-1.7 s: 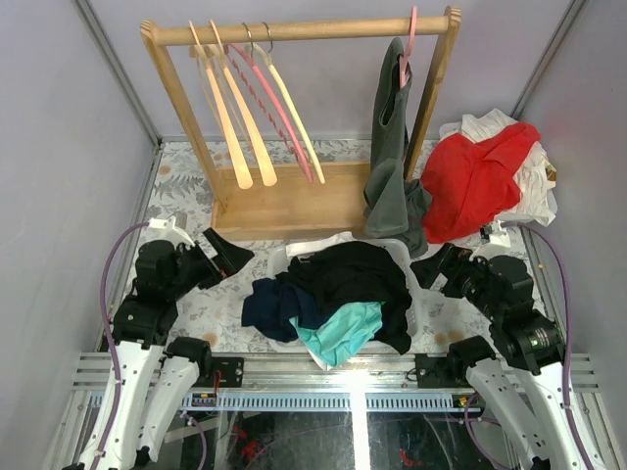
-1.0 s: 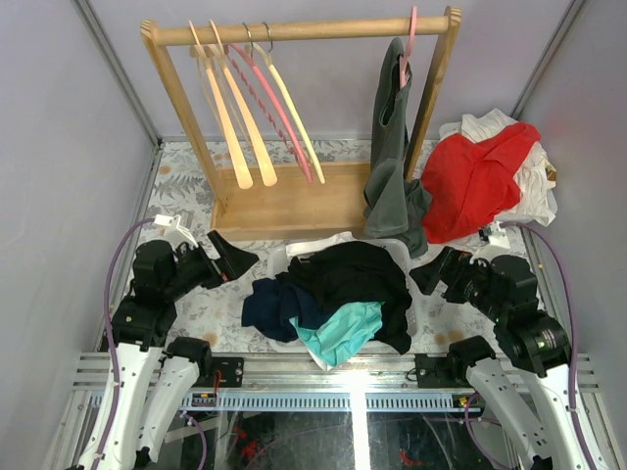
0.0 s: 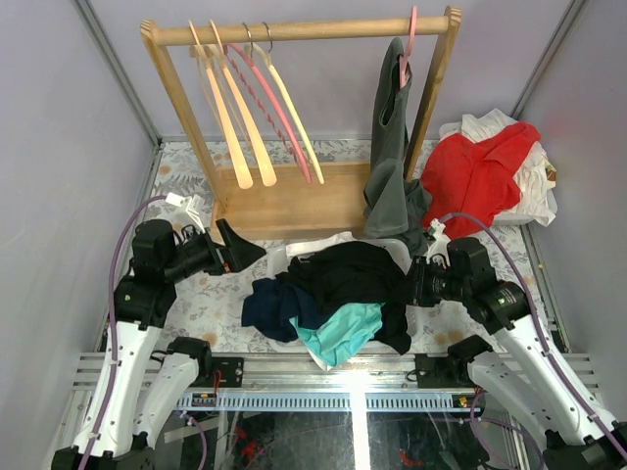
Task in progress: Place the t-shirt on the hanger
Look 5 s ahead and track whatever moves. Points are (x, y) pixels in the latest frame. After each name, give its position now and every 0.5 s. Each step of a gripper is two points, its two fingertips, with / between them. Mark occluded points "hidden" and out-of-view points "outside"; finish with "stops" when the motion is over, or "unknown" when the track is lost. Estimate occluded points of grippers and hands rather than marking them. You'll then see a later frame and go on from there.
navy t-shirt: (282, 308) (287, 311) (292, 313) (296, 315) (296, 315) (296, 315) (297, 316) (298, 316) (299, 316) (299, 311) (297, 298)
turquoise garment: (340, 332) (347, 332) (354, 331) (360, 337) (360, 338) (360, 340) (360, 340) (360, 340) (360, 340) (350, 337) (329, 336)
black garment: (357, 286) (367, 289) (377, 291) (378, 293) (378, 293) (378, 293) (378, 293) (378, 293) (378, 293) (380, 293) (385, 293)
robot's left gripper: (243, 250)/(265, 249) (266, 263)/(289, 269) (266, 257)/(292, 262) (259, 262)/(287, 266) (260, 263)/(289, 266) (261, 265)/(290, 267) (287, 291)/(314, 304) (305, 315)/(331, 330) (329, 309)/(341, 317) (325, 287)/(325, 287) (337, 255)/(337, 255)
robot's right gripper: (389, 296)/(392, 296) (399, 277)/(399, 277) (398, 256)/(400, 256) (400, 281)/(415, 275) (380, 286)/(393, 281) (381, 317)/(388, 304) (369, 316)/(377, 304) (378, 307)/(388, 297) (384, 310)/(395, 300) (385, 311)/(397, 301) (375, 304)/(389, 295)

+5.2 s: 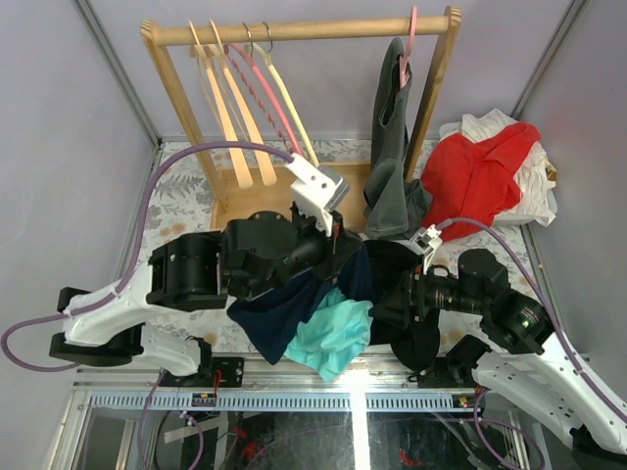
navy t-shirt: (302, 293) (333, 279) (327, 253) (284, 230) (273, 228) (305, 241) (307, 233) (303, 224) (302, 220) (319, 249) (336, 278)
turquoise garment: (330, 334) (321, 341) (325, 340) (352, 330) (363, 329) stops
black garment: (386, 293) (386, 293) (396, 293) (405, 290) (409, 286) stops
robot's left gripper: (360, 235)/(360, 235) (388, 192)/(388, 192) (333, 152)/(333, 152) (217, 118)/(217, 118) (159, 109)/(159, 109) (286, 123)/(286, 123) (293, 124)/(293, 124) (194, 120)/(194, 120) (170, 120)/(170, 120) (284, 233)/(285, 233) (258, 255)/(288, 264)
robot's right gripper: (368, 312)/(381, 298) (360, 309)/(373, 298) (373, 293)/(374, 293) (409, 265)/(410, 265) (400, 251)/(424, 248) (359, 276)/(369, 256) (329, 294)/(330, 290) (332, 224)/(332, 224) (367, 217)/(367, 217) (367, 291)/(367, 291) (351, 257)/(351, 257)

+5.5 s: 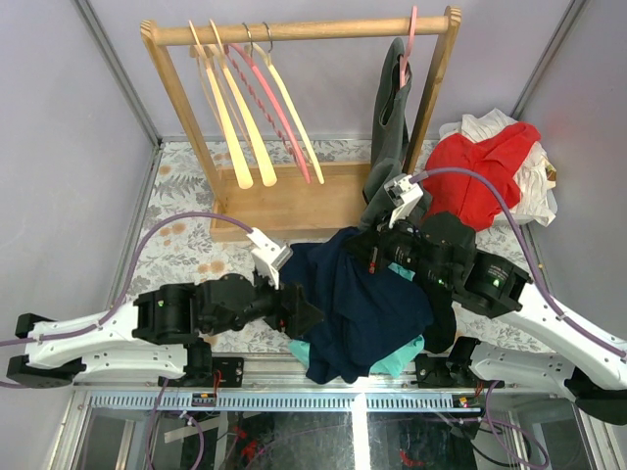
navy t-shirt: (353, 305) (349, 305) (345, 305) (302, 304) (311, 299) (309, 293) (309, 298) (310, 306) (313, 308) (317, 308) (318, 309)
robot's left gripper: (303, 297)/(324, 314) (335, 309)/(335, 309) (319, 255)/(319, 255) (308, 209)/(308, 209) (309, 195)/(309, 195) (305, 190)/(305, 190) (243, 188)/(243, 188) (200, 229)/(208, 227) (249, 251)/(278, 250) (309, 280)/(336, 286) (302, 274)/(323, 278)
robot's right gripper: (343, 242)/(343, 242) (345, 240)/(345, 240) (349, 248)/(365, 238) (385, 287)/(398, 261) (370, 327)/(377, 296) (363, 309)/(366, 299) (393, 306)/(392, 305) (348, 273)/(348, 272) (330, 257)/(331, 257) (329, 251)/(329, 251) (334, 253)/(335, 252)

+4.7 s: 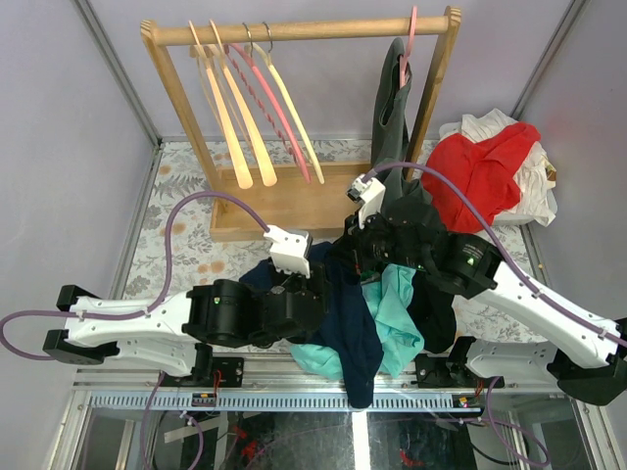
navy t-shirt: (318, 308) (318, 309) (319, 310) (318, 308) (310, 303) (299, 291) (282, 268) (281, 268) (294, 286) (297, 291) (297, 291)
robot's left gripper: (311, 280)/(330, 284) (301, 273)/(322, 276) (313, 277)/(315, 277) (291, 219)/(291, 219) (287, 221)/(287, 221) (274, 222)/(274, 222) (221, 192)/(221, 192) (246, 221)/(246, 221) (274, 258)/(274, 258) stops
robot's right gripper: (331, 251)/(331, 251) (335, 254)/(335, 253) (337, 255)/(337, 255) (346, 288)/(356, 273) (324, 279)/(335, 260) (316, 276)/(320, 268) (299, 225)/(299, 225) (317, 265)/(317, 265) (320, 184)/(340, 168) (310, 122)/(330, 114) (311, 122)/(334, 112)

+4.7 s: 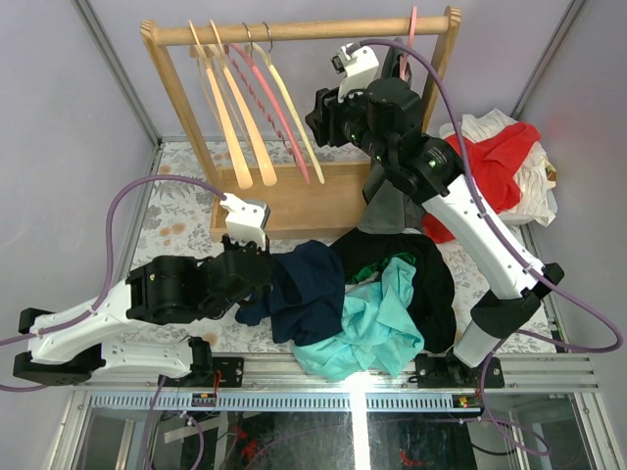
pale yellow hanger with metal hook: (287, 106) (287, 106) (287, 106) (291, 104) (295, 102) (308, 97) (346, 135) (403, 215) (400, 276) (382, 301) (375, 292)
robot's left gripper: (275, 258)/(275, 258) (276, 257)/(276, 257) (275, 257)/(275, 257) (272, 257)/(272, 257) (266, 257)/(266, 257) (266, 257)/(266, 257) (270, 258)/(270, 258) (276, 257)/(276, 257) (274, 253)/(274, 253) (273, 247)/(273, 247) (300, 232)/(300, 232)
robot's right gripper: (307, 118)/(327, 110) (307, 118)/(329, 107) (285, 126)/(302, 117) (284, 119)/(299, 112) (291, 116)/(294, 115) (304, 107)/(308, 105) (344, 158)/(348, 156) (431, 246)/(433, 243) (448, 331)/(448, 327) (420, 331)/(420, 328) (395, 317)/(396, 314)

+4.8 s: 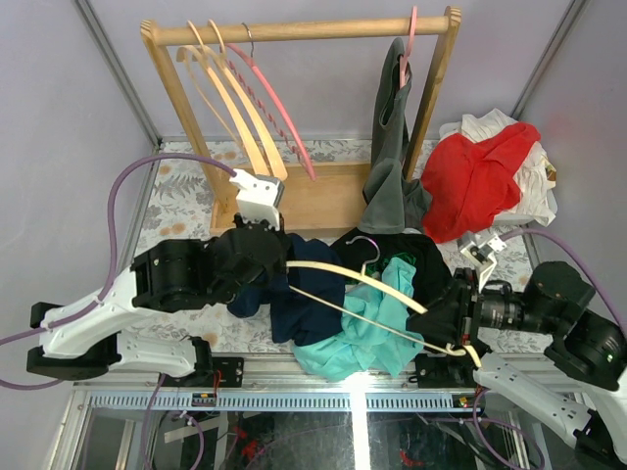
navy t-shirt: (296, 288) (299, 280) (301, 276) (302, 274) (303, 272) (301, 265) (298, 253) (306, 243) (324, 236) (338, 235) (328, 269)
pale yellow hanger with metal hook: (375, 299) (373, 279) (365, 267) (353, 259) (342, 251) (337, 243) (339, 236) (348, 229) (366, 231) (379, 238) (357, 269)
robot's left gripper: (290, 237)/(290, 237) (307, 221)/(307, 221) (298, 200)/(298, 200) (303, 198)/(303, 198) (328, 207)/(328, 207) (329, 213)/(329, 213) (345, 217)/(345, 217) (396, 257)/(396, 257) (383, 265)/(398, 290) (346, 225)/(371, 257) (317, 203)/(350, 256)
robot's right gripper: (405, 324)/(405, 321) (389, 302)/(390, 299) (420, 302)/(420, 298) (436, 308)/(437, 303) (388, 303)/(388, 299) (366, 299)/(366, 295) (371, 297)/(370, 294) (380, 286)/(379, 282) (398, 291)/(397, 287) (406, 299)/(405, 295) (403, 328)/(401, 325)

